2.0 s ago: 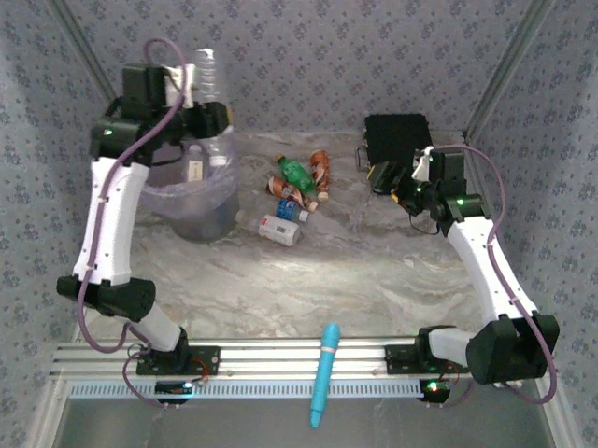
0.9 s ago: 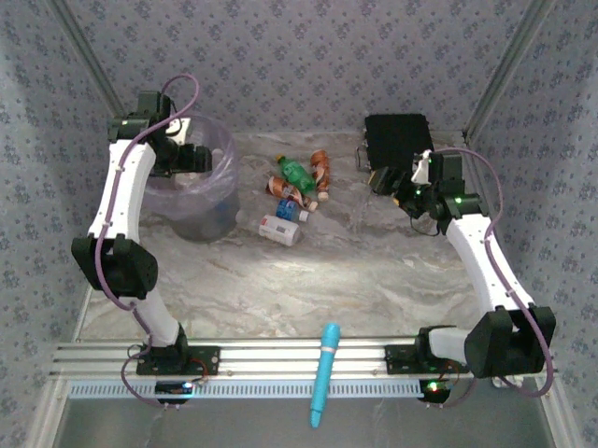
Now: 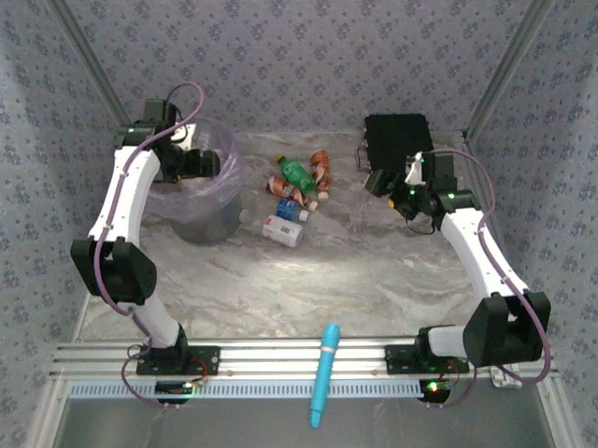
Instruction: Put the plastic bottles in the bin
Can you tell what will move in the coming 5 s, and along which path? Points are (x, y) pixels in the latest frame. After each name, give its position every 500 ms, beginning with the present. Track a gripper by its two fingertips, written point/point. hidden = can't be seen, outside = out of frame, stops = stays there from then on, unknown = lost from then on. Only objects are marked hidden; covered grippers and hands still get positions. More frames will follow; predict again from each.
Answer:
brown coffee bottle: (320, 174) (320, 174) (320, 174) (319, 174) hidden (335, 161) (324, 154) (304, 158) (299, 154) (278, 129) (199, 123)
green bottle: (296, 175) (296, 175) (296, 175) (295, 170) (300, 168) (308, 165) (313, 163) (319, 161) stops
robot's left gripper: (188, 175)/(215, 172) (175, 155)/(210, 152) (188, 164)/(223, 160) (190, 166)/(224, 160) (195, 165)/(227, 158) (225, 156)/(253, 147) (281, 159)/(306, 153) (294, 160)/(316, 152) (300, 158)/(314, 152) (279, 134)/(292, 129) (194, 127)/(212, 123)
robot's right gripper: (367, 186)/(388, 202) (334, 184)/(358, 190) (321, 190)/(343, 191) (320, 188)/(336, 189) (327, 191)/(338, 192) (338, 183)/(348, 184) (320, 182)/(329, 181) (303, 186)/(311, 185) (298, 183)/(305, 181) (296, 185)/(319, 177) (323, 185)/(348, 181)

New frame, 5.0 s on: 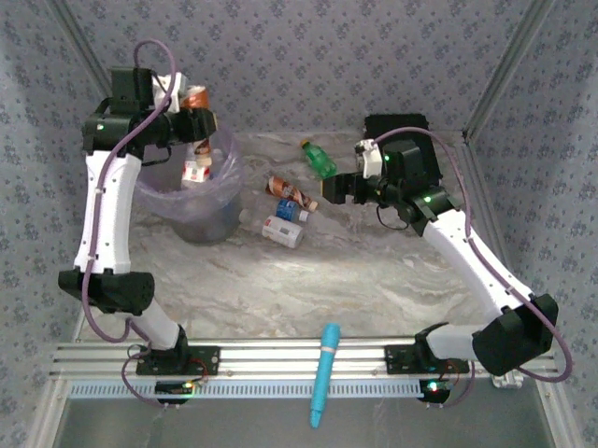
brown coffee bottle: (199, 123) (208, 142) (215, 159) (214, 165) (213, 166) (213, 166) (213, 166) (213, 166) (213, 166) hidden hidden
green bottle: (319, 161) (319, 161) (319, 161) (319, 161) (319, 161) (319, 161) (319, 161) (316, 160) (318, 152) (316, 143) (315, 145)
robot's left gripper: (194, 127)/(212, 124) (197, 156)/(215, 156) (192, 152)/(219, 152) (198, 150)/(220, 148) (190, 161)/(217, 157) (202, 171)/(227, 166) (203, 169)/(228, 163) (207, 169)/(231, 162) (233, 171)/(256, 161) (271, 159)/(293, 147) (304, 154)/(324, 142)
robot's right gripper: (323, 185)/(348, 181) (328, 191)/(353, 188) (328, 191)/(353, 188) (327, 190)/(353, 188) (322, 177)/(350, 171) (314, 174)/(340, 166) (316, 173)/(338, 166) (318, 176)/(334, 170) (324, 173)/(342, 167) (311, 171)/(329, 165) (312, 175)/(330, 169)

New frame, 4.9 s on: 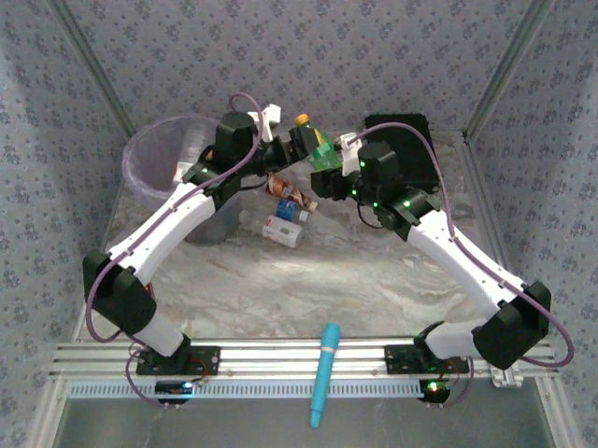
green bottle: (321, 148) (290, 133) (258, 118) (216, 110) (150, 131) (163, 156) (169, 162) stops
robot's left gripper: (299, 152)/(319, 139) (318, 154)/(330, 146) (308, 144)/(321, 137) (203, 109)/(219, 100) (133, 123)/(155, 117) (155, 154)/(176, 152) (155, 150)/(176, 148) (170, 160)/(180, 158) (151, 144)/(180, 139) (173, 162)/(202, 155) (178, 165)/(206, 158)
robot's right gripper: (314, 174)/(333, 169) (311, 175)/(330, 168) (308, 177)/(338, 165) (326, 182)/(356, 172) (334, 196)/(364, 188) (338, 199)/(368, 192) (337, 201)/(366, 194) (337, 203)/(366, 196) (325, 202)/(351, 194) (303, 202)/(322, 193) (300, 204)/(316, 197)

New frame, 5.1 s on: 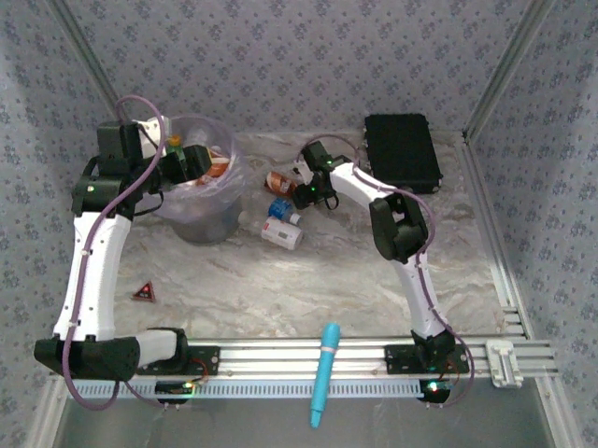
second brown coffee bottle: (290, 189) (294, 187) (321, 191) (337, 195) (339, 196) (333, 189) (313, 173) (300, 163) (296, 160) (270, 144) (171, 116)
robot's left gripper: (179, 165)/(206, 157) (183, 164)/(210, 155) (238, 156)/(259, 148) (244, 153)/(266, 145) (241, 152)/(263, 144) (243, 154)/(267, 143) (267, 156)/(289, 147) (289, 162)/(307, 153) (293, 158)/(305, 152) (273, 137)/(286, 133) (151, 113)/(168, 108)
robot's right gripper: (300, 203)/(316, 196) (305, 204)/(317, 200) (320, 199)/(332, 196) (318, 200)/(347, 206) (328, 200)/(343, 207) (330, 195)/(341, 198) (307, 177)/(316, 175) (295, 181)/(302, 179) (291, 181)/(301, 178) (307, 174)/(327, 167) (326, 182)/(347, 177)

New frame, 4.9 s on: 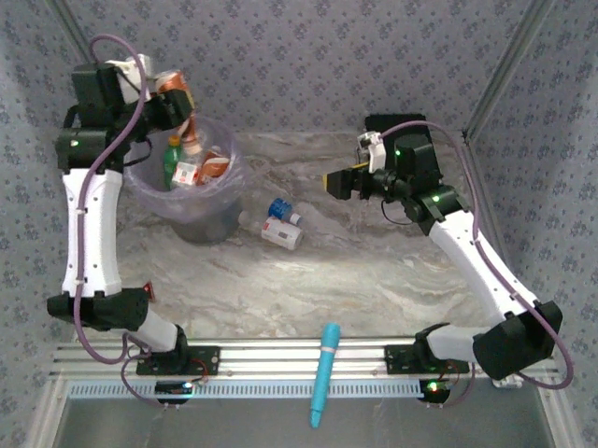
second brown coffee bottle: (179, 110) (147, 139) (160, 159) (155, 176) (161, 186) (161, 187) (161, 187) (161, 187) (161, 187) hidden hidden
clear bottle with blue label: (274, 205) (274, 205) (274, 205) (274, 205) (274, 205) (274, 205) (275, 202) (277, 197) (285, 193) (311, 162) (313, 159)
robot's left gripper: (171, 106)/(188, 101) (135, 135)/(153, 130) (146, 152)/(170, 148) (153, 151)/(170, 147) (161, 168)/(175, 164) (155, 147)/(181, 141) (173, 149)/(202, 145) (179, 155)/(207, 149) (189, 152)/(214, 145) (232, 141)/(254, 132) (290, 152)/(314, 141)
robot's right gripper: (325, 178)/(346, 173) (330, 195)/(352, 191) (332, 198)/(357, 194) (343, 197)/(369, 194) (330, 198)/(355, 194) (294, 208)/(315, 199) (277, 211)/(298, 201) (279, 215)/(298, 209) (290, 212)/(305, 208) (311, 185)/(327, 181) (311, 182)/(328, 177)

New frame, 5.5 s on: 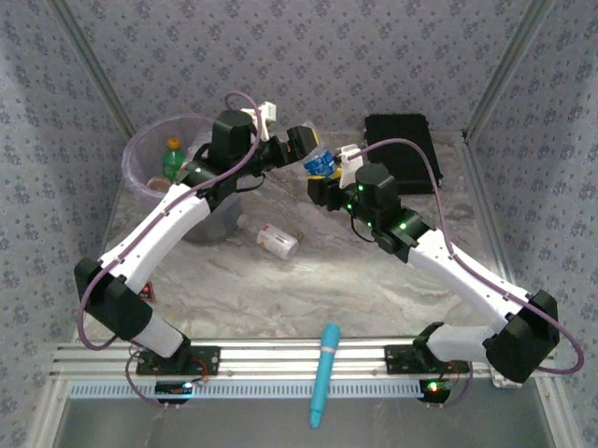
clear bottle with blue label: (316, 156) (310, 158) (299, 148) (245, 110) (171, 113) (154, 138) (165, 158) (165, 163) (164, 165) stops
robot's left gripper: (290, 150)/(315, 138) (296, 145)/(312, 137) (291, 139)/(305, 133) (229, 88)/(245, 81) (124, 100)/(147, 93) (134, 125)/(156, 121) (151, 144)/(171, 143) (151, 137)/(182, 135) (151, 129)/(170, 127) (157, 135)/(167, 133) (158, 132)/(173, 129)
robot's right gripper: (312, 178)/(329, 173) (306, 182)/(324, 176) (295, 182)/(323, 172) (304, 179)/(333, 170) (307, 197)/(335, 189) (307, 201)/(334, 193) (305, 204)/(332, 197) (305, 206)/(331, 198) (306, 219)/(333, 208) (302, 223)/(329, 211) (295, 235)/(321, 220)

